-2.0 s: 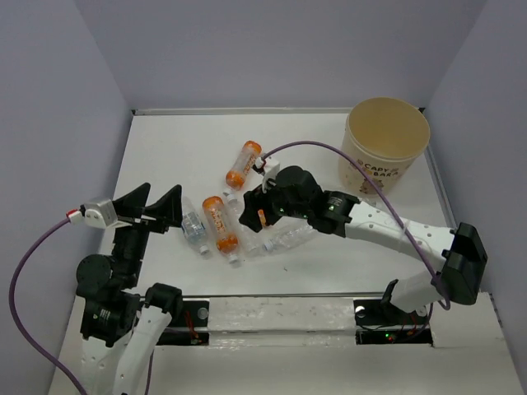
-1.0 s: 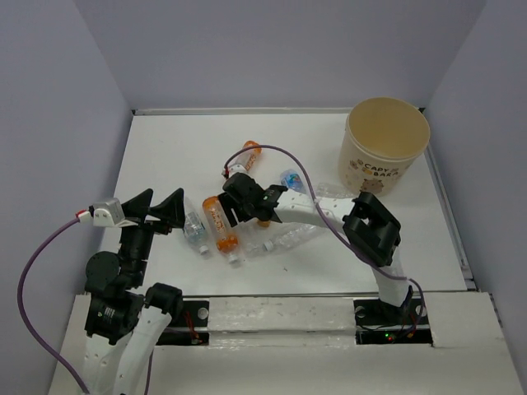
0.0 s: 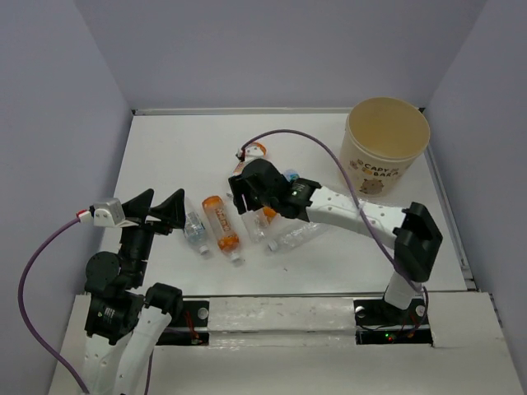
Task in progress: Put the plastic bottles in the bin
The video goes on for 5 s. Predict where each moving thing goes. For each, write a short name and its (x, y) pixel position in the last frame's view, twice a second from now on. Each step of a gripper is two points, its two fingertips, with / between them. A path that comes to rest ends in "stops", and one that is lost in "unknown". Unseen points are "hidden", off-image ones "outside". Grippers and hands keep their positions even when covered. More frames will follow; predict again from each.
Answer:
clear bottle with white cap: (248, 216) (331, 127) (399, 114) (380, 158) stops
small bottle with blue cap: (296, 193) (296, 193) (296, 193) (296, 193) (296, 193) (295, 193) (295, 192) (316, 159) (393, 91) hidden hidden
right gripper: (240, 214)/(256, 207) (323, 134)/(341, 139) (392, 101)/(414, 108) (364, 128)/(394, 132) (280, 193)/(296, 190) (281, 191)/(298, 186) (283, 188)/(299, 183) (307, 153)/(324, 152) (384, 90)/(407, 96) (360, 128)/(396, 135) (280, 178)/(300, 181)

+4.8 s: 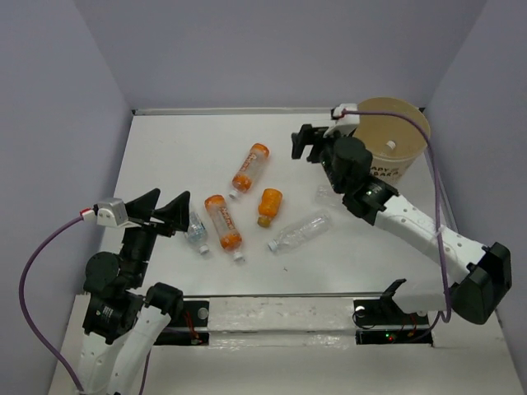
short orange bottle: (268, 207) (268, 207) (270, 200) (323, 152) (395, 115) hidden hidden hidden hidden hidden hidden
tall orange-labelled bottle: (225, 226) (225, 226) (225, 226) (225, 226) (225, 226) (225, 226) (225, 226) (226, 226) (226, 224) (287, 149) (363, 104)
left gripper: (159, 188)/(189, 192) (161, 188)/(190, 190) (161, 188)/(190, 190) (160, 188)/(189, 191) (158, 189)/(188, 193) (157, 189)/(187, 190) (148, 192)/(177, 186) stops
right gripper: (295, 158)/(315, 162) (259, 207)/(279, 209) (261, 202)/(279, 204) (310, 159)/(328, 162) (379, 104)/(411, 113) (322, 137)/(353, 145) (227, 206)/(243, 201) (212, 226)/(230, 218) (212, 229)/(230, 220) (274, 155)/(294, 154) (350, 105)/(374, 110)

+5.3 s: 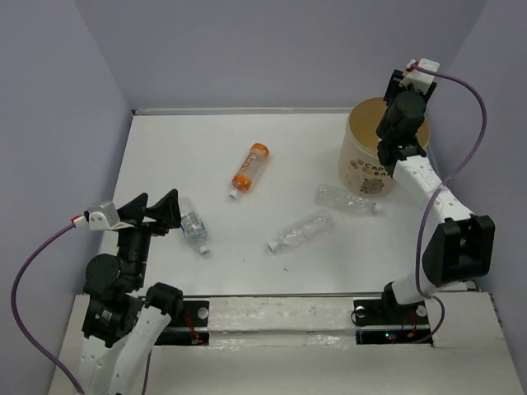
tall orange-labelled bottle: (399, 105) (370, 132) (375, 135) stops
clear bottle with blue-white label: (193, 225) (193, 225) (193, 225) (193, 225) (211, 206) (296, 130) (391, 114) (380, 142) stops
clear bottle with white cap: (301, 231) (301, 231) (301, 231) (301, 231) (301, 231) (301, 231) (301, 231) (301, 231) (301, 231) (299, 233) (294, 244)
left gripper: (147, 193)/(176, 189) (147, 193)/(176, 189) (133, 198)/(161, 186) (126, 201)/(153, 186) (129, 200)/(157, 186) (133, 198)/(160, 187) (135, 198)/(163, 189) stops
right gripper: (385, 100)/(410, 107) (364, 101)/(403, 107) (227, 186)/(246, 182) (180, 226)/(199, 216) (201, 208)/(219, 203) (282, 138)/(304, 142) (378, 110)/(402, 117) (357, 137)/(382, 145) (315, 210)/(335, 218) (309, 222)/(326, 232) (298, 228)/(314, 237)

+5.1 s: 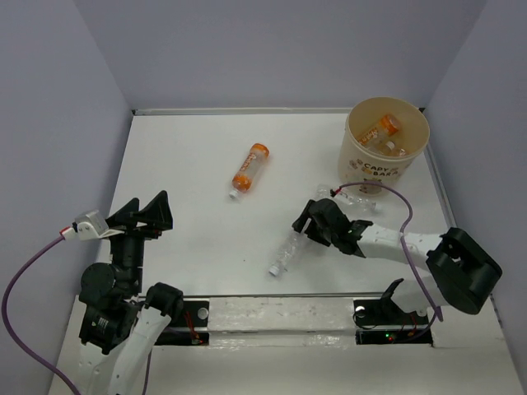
clear bottle with white cap: (293, 246) (304, 165) hidden hidden hidden (399, 146) stops
clear bottle with white cap: (348, 200) (348, 200) (348, 200) (348, 200) (348, 200) (348, 200) (346, 200) (332, 192) hidden hidden (387, 126)
right gripper: (296, 230)/(311, 238) (321, 151)/(336, 159) (386, 97)/(412, 107) (363, 124)/(396, 130) (331, 158)/(347, 152) (315, 200)/(330, 186) (318, 212)/(333, 195) (305, 207)/(319, 193) (294, 180)/(308, 171) (329, 143)/(345, 142) (373, 110)/(391, 117)

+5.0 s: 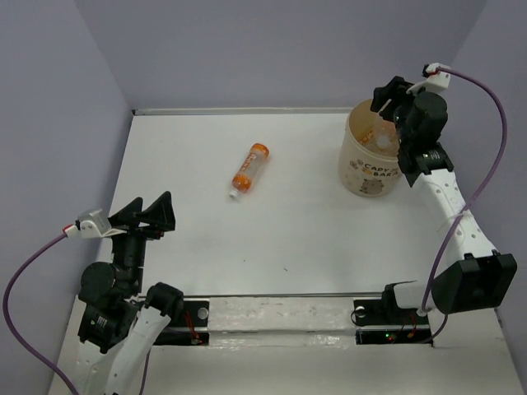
tall orange-labelled bottle: (249, 170) (249, 170) (249, 170) (249, 170) (249, 170) (269, 148) (351, 100) (395, 90) (378, 111) (373, 126) (370, 138)
right gripper: (373, 109)/(391, 117) (341, 123)/(358, 131) (286, 131)/(305, 136) (243, 153)/(263, 160) (239, 154)/(261, 164) (259, 139)/(278, 144) (336, 99)/(358, 104) (375, 91)/(402, 95) (355, 108)/(394, 111) (358, 119)/(400, 127) (364, 174)/(385, 176)

